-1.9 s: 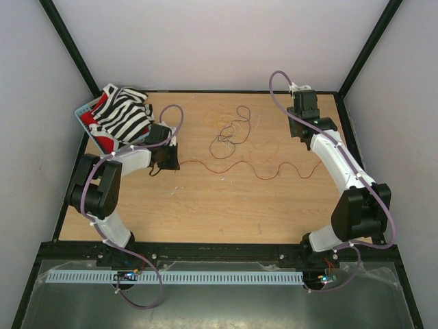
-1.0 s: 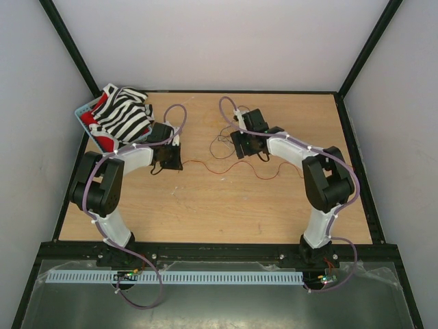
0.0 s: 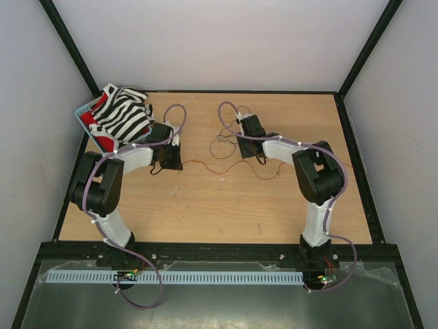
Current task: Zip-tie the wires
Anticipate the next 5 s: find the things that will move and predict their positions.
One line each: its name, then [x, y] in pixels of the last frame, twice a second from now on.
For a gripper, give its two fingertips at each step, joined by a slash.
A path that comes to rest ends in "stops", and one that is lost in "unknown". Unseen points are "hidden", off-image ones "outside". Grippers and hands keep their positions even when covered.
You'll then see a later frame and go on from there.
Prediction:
robot's left gripper: [181, 169]/[182, 169] [181, 169]/[182, 169] [181, 169]/[182, 169] [181, 169]/[182, 169] [181, 169]/[182, 169] [182, 169]/[182, 169] [182, 169]/[182, 169] [181, 169]/[183, 169] [179, 168]/[188, 168] [166, 162]/[183, 163] [156, 131]/[177, 133]
robot's right gripper: [244, 153]/[251, 151] [255, 151]/[255, 151] [321, 139]/[321, 139] [349, 160]/[349, 160] [362, 166]/[362, 166] [356, 166]/[356, 166] [352, 168]/[354, 168] [341, 157]/[350, 160] [325, 144]/[339, 149] [290, 132]/[307, 136] [259, 129]/[274, 134]

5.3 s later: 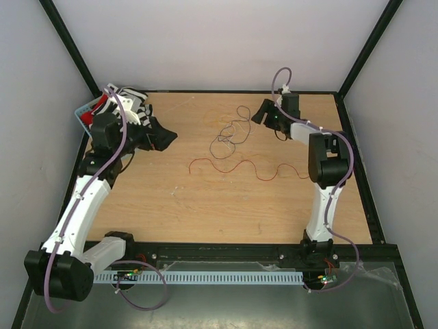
white wire: [235, 132] [240, 114] [251, 84] [246, 75] [254, 80] [252, 80] [255, 92] [257, 94] [259, 97] [263, 104] [274, 119]
yellow wire: [230, 122] [238, 114] [256, 100] [274, 117] [278, 125] stops
dark purple wire: [232, 134] [231, 131] [233, 122] [233, 128] [235, 130] stops
robot's left gripper: [156, 130]/[176, 133] [155, 129]/[174, 132] [159, 106]/[174, 104] [188, 96]/[203, 99] [208, 109]/[223, 114] [211, 107]/[225, 118] [220, 120]/[233, 133] [236, 119]/[246, 137] [252, 133]/[254, 140] [231, 131]/[232, 132] [206, 120]/[206, 120]
robot's right gripper: [253, 119]/[265, 123] [254, 108]/[254, 108] [258, 24]/[258, 24] [261, 20]/[261, 20] [261, 23]/[261, 23] [265, 31]/[265, 31] [266, 43]/[266, 43] [268, 47]/[268, 47] [270, 47]/[270, 47] [287, 55]/[287, 55] [337, 105]/[337, 105]

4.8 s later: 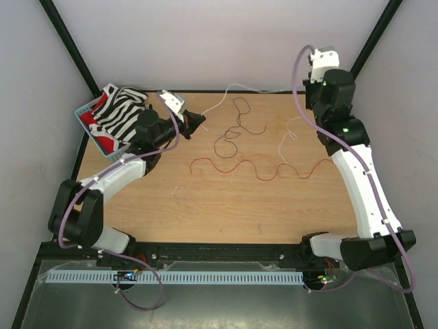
white wire: [267, 111] [286, 134] [276, 144] [266, 153] [262, 158] [262, 160] stops
robot's left gripper: [205, 117]/[205, 117] [219, 138]/[219, 139] [223, 147]/[224, 147] [203, 151]/[203, 152] [192, 158]/[192, 158] [192, 164]/[192, 165] [194, 171]/[194, 171] [193, 173]/[193, 174] [193, 173]/[193, 173] [189, 166]/[196, 170] [180, 149]/[197, 156]
robot's right gripper: [316, 87]/[316, 87] [363, 120]/[363, 120] [360, 137]/[360, 137] [322, 152]/[322, 152] [306, 162]/[306, 162] [302, 160]/[305, 160] [290, 153]/[302, 152] [287, 146]/[304, 146] [287, 146]/[304, 145] [285, 145]/[304, 145] [279, 134]/[299, 135]

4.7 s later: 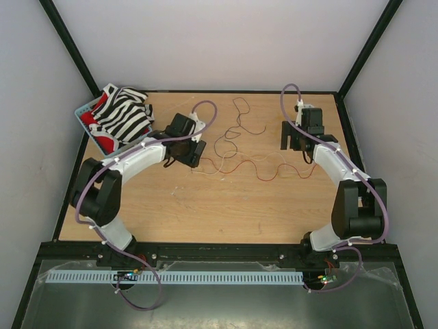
yellow wire: [279, 125] [279, 125] [279, 125] [279, 123] [271, 101] [253, 82] [261, 92] [266, 94] [272, 96] [273, 103] [273, 106]
robot's left gripper: [185, 158]/[198, 164] [178, 142]/[196, 150] [177, 136]/[196, 145] [177, 137]/[196, 146] [181, 125]/[200, 134] [189, 124]/[206, 133] [196, 129]/[211, 140] [214, 140]/[227, 153] [220, 145]/[233, 156] [223, 143]/[237, 151] [229, 143]/[242, 149]
robot's right gripper: [283, 143]/[303, 143] [275, 133]/[291, 134] [272, 135]/[283, 136] [278, 136]/[278, 136] [277, 83]/[277, 83] [266, 50]/[266, 50] [273, 41]/[273, 41] [277, 46]/[277, 46] [280, 49]/[280, 49] [283, 53]/[283, 53] [286, 57]/[286, 57]

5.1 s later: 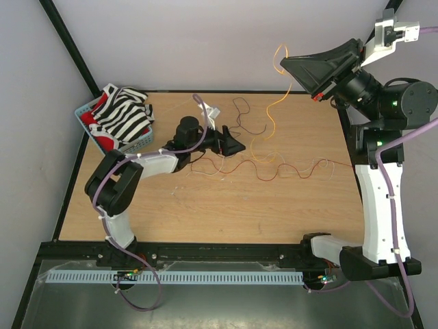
yellow wire: [272, 106] [274, 108] [274, 109] [275, 110] [272, 116] [266, 129] [261, 145] [257, 161] [257, 162] [259, 167] [261, 169]
robot's left gripper: [233, 142]/[245, 147] [250, 144]/[259, 149] [260, 145]/[265, 153] [266, 150]/[270, 161] [264, 155]/[264, 156] [225, 143]/[225, 143] [198, 150]/[198, 151] [193, 158]/[193, 158] [193, 160]/[193, 160] [196, 159]/[197, 159] [195, 160]/[199, 162]
robot's right gripper: [285, 58]/[285, 58] [288, 60]/[288, 60] [287, 61]/[287, 61] [287, 61]/[287, 61] [287, 59]/[287, 59] [290, 79]/[290, 79] [303, 131]/[303, 131] [328, 138]/[328, 138] [331, 144]/[331, 144] [333, 153]/[333, 153] [328, 154]/[328, 154]

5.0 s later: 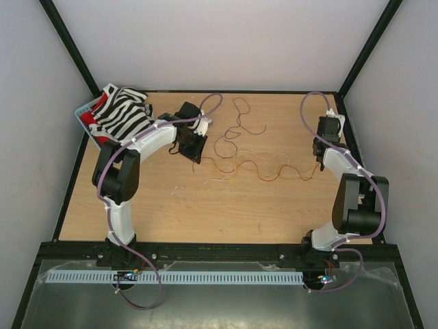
dark purple wire: [236, 130] [236, 130] [236, 130] [236, 130] [236, 130] [236, 130] [236, 130] [237, 128] [236, 102] [240, 112] [243, 120]
robot's left gripper: [195, 160]/[199, 162] [178, 137]/[197, 146] [164, 124]/[188, 132] [165, 113]/[188, 126] [169, 115]/[191, 128] [170, 116]/[191, 129] [170, 116]/[192, 129] [172, 116]/[193, 129] [183, 116]/[202, 127] [201, 109]/[214, 116] [234, 117]/[242, 129]
robot's right gripper: [328, 154]/[328, 154] [319, 141]/[331, 144] [278, 128]/[295, 130] [246, 117]/[260, 116] [241, 125]/[249, 123] [240, 127]/[248, 125] [241, 128]/[244, 127] [245, 118]/[245, 118] [248, 47]/[248, 47] [243, 80]/[243, 80] [243, 86]/[243, 86]

